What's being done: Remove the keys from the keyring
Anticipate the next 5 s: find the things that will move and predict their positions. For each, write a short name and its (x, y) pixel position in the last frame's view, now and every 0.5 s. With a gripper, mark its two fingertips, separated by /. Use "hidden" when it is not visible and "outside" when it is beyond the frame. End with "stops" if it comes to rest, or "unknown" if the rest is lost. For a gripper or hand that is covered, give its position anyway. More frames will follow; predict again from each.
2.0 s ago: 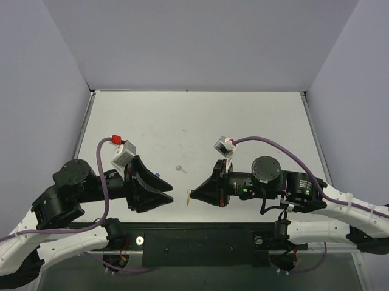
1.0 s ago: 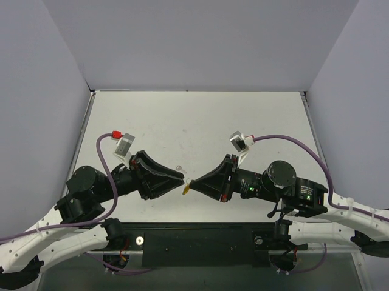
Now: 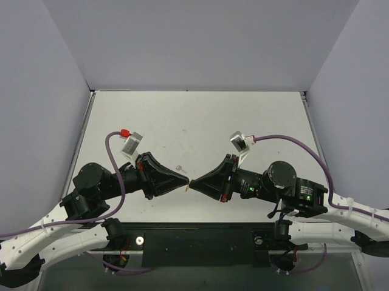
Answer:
yellow key tag with ring: (187, 187) (189, 193) (190, 202) (188, 209) (191, 201) (192, 195) (193, 188) (192, 183) (192, 184) (199, 185) (198, 188)
robot's left gripper: (189, 179)/(189, 179) (189, 185)/(189, 185) (189, 199)/(189, 199) (187, 206)/(187, 206) (184, 212)/(184, 212) (180, 203)/(180, 207) (177, 181)/(179, 189) (186, 173)/(187, 179) (190, 173)/(191, 177) (193, 175)/(193, 175) (193, 184)/(193, 184)
robot's right gripper: (190, 183)/(190, 182) (189, 189)/(190, 188) (190, 201)/(190, 200) (189, 206)/(190, 205) (192, 197)/(192, 196) (194, 193)/(195, 192) (195, 185)/(196, 184) (195, 180)/(195, 179) (195, 178)/(196, 177) (195, 178)/(196, 177) (198, 182)/(199, 181)

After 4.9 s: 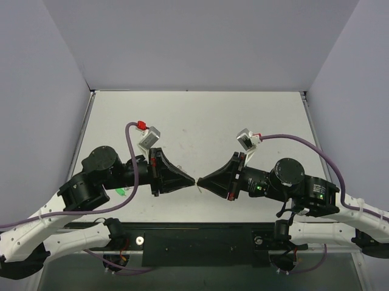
yellow key tag with ring: (199, 188) (197, 188) (196, 186) (194, 184) (194, 183) (195, 184) (196, 183) (196, 186) (193, 180) (175, 163) (163, 154)
silver key: hidden hidden hidden hidden hidden hidden hidden (174, 252) (167, 261) stops
robot's left gripper: (194, 181)/(194, 181) (188, 199)/(188, 199) (181, 183)/(182, 188) (190, 176)/(191, 180) (193, 176)/(193, 176) (197, 176)/(197, 176) (195, 176)/(195, 176) (194, 179)/(194, 179) (191, 175)/(191, 175) (174, 160)/(174, 160) (160, 151)/(160, 151)
robot's right gripper: (198, 181)/(199, 180) (198, 185)/(198, 184) (198, 181)/(199, 180) (196, 179)/(197, 178) (196, 179)/(196, 178) (197, 178)/(198, 178) (198, 176)/(199, 175) (198, 173)/(200, 171) (199, 170)/(202, 168) (198, 174)/(205, 172) (178, 224)/(186, 217)

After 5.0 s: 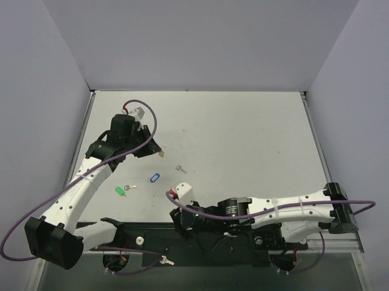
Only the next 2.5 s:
yellow key tag with ring: (162, 153) (160, 170) stops
robot's left gripper: (156, 150)/(160, 149) (126, 143)/(141, 135) (107, 140)/(124, 130) (112, 145)/(128, 135) (116, 147)/(131, 138) (117, 148)/(132, 139)
robot's right gripper: (177, 228)/(184, 221) (163, 256)/(170, 245) (161, 264)/(163, 260) (153, 263)/(166, 239) (171, 191)/(192, 178) (195, 166)/(220, 161)

